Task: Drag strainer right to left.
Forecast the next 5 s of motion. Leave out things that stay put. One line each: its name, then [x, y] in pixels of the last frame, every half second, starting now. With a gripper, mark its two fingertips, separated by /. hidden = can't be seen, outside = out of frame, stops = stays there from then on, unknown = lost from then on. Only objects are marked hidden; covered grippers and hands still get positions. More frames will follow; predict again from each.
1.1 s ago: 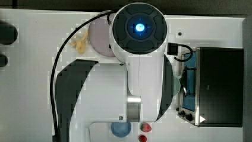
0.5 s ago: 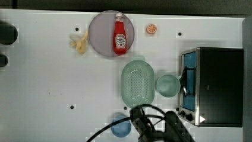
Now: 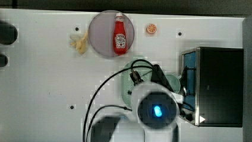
green oval strainer: [138, 84] [138, 84] [138, 84] [135, 84] [126, 84] [117, 84] [103, 85] [91, 85] [81, 83] [70, 82] [60, 82]
robot gripper: [142, 102]/[159, 96] [131, 86]/[145, 85] [126, 85]/[136, 85] [124, 85]/[129, 85] [115, 85]/[120, 85] [106, 85]/[111, 85] [91, 86]/[96, 86] [80, 85]/[84, 85] [69, 83]/[74, 83] [59, 82]/[63, 82] [49, 82]/[54, 82]

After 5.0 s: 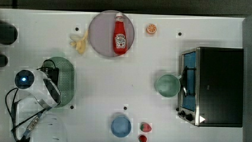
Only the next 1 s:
robot gripper: [48, 82]/[53, 82] [45, 81]/[55, 80] [42, 80]/[56, 78]

